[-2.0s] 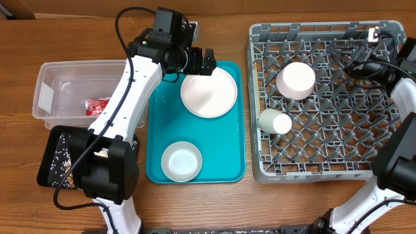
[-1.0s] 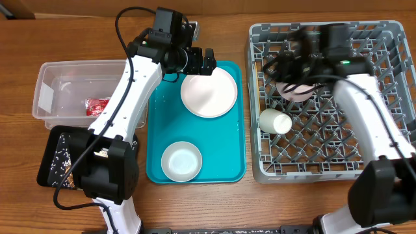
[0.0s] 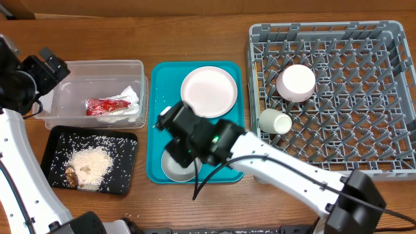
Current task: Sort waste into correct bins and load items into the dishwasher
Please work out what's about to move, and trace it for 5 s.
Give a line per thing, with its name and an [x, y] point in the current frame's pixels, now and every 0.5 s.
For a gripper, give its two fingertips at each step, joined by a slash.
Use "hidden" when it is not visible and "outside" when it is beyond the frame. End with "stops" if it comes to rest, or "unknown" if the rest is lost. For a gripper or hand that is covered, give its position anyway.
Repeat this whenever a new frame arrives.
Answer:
grey bowl: [181, 161] [182, 161] [182, 161] [182, 161] [183, 161] [183, 160] [183, 159] [183, 159] [183, 159] [194, 126] [272, 109]
robot's right gripper: [171, 152]/[181, 141] [161, 166]/[169, 155] [160, 176]/[166, 168] [164, 177]/[170, 170] [166, 174]/[169, 171] [167, 174]/[169, 172] [168, 173]/[169, 173] [170, 175]/[172, 173] [170, 174]/[170, 174] [175, 139]/[175, 139] [272, 100]/[272, 100]

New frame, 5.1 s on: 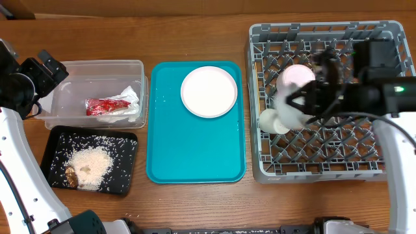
grey bowl: [291, 107] [306, 106] [315, 109] [313, 116] [310, 120] [314, 120] [320, 129] stops
robot's right gripper: [289, 102]/[289, 102] [290, 117]/[290, 117] [323, 106]/[323, 106] [324, 110]/[324, 110] [320, 114]/[320, 114] [329, 115]/[329, 115] [353, 111]/[353, 113] [339, 105]/[340, 109] [255, 70]/[265, 70] [190, 97]/[208, 89] [177, 107]/[193, 99]

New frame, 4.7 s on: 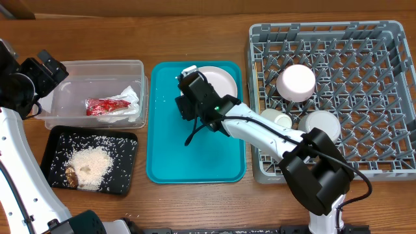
pale pink plate: [209, 92] [209, 92] [209, 92] [208, 93] [212, 90] [231, 70] [262, 72] [264, 75] [259, 79] stops
robot's right gripper: [182, 102]/[200, 93] [179, 110]/[192, 103] [182, 111]/[190, 106] [186, 111]/[189, 109] [186, 107]/[186, 107] [232, 64]/[232, 64] [258, 66]/[258, 66] [263, 65]/[263, 65] [273, 53]/[284, 59] [274, 47]/[274, 47] [221, 64]/[221, 64]

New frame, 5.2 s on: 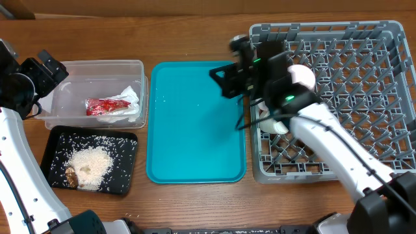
pale pink plate: hidden [259, 79] [271, 78] [285, 79] stops
robot's right gripper: [210, 73]/[210, 73] [240, 75]/[241, 75] [263, 62]/[266, 61] [283, 62]/[291, 61] [248, 60]/[277, 54] [239, 79]/[272, 70] [238, 80]/[271, 70] [254, 75]/[292, 64] [326, 103]/[373, 101] [326, 121]/[363, 122] [312, 124]/[344, 127]

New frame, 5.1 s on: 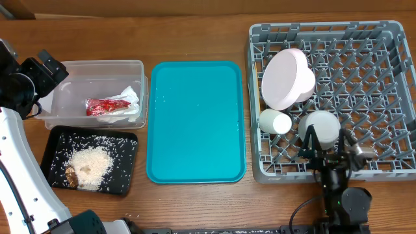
robot's left gripper: [36, 94]/[63, 67] [36, 94]/[63, 67] [36, 94]/[63, 67] [36, 94]/[63, 67] [36, 94]/[64, 67] [36, 94]/[64, 67] [45, 86]/[78, 62] [68, 107]/[111, 94] [94, 154]/[131, 144] [94, 127]/[130, 125] [102, 133]/[134, 128]
robot's right gripper: [309, 126]/[341, 130] [301, 132]/[337, 130] stops

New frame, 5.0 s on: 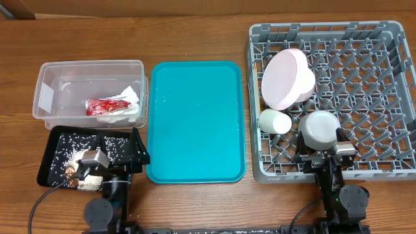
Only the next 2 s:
robot's left gripper: [102, 133]/[134, 128] [110, 139]/[145, 137] stops

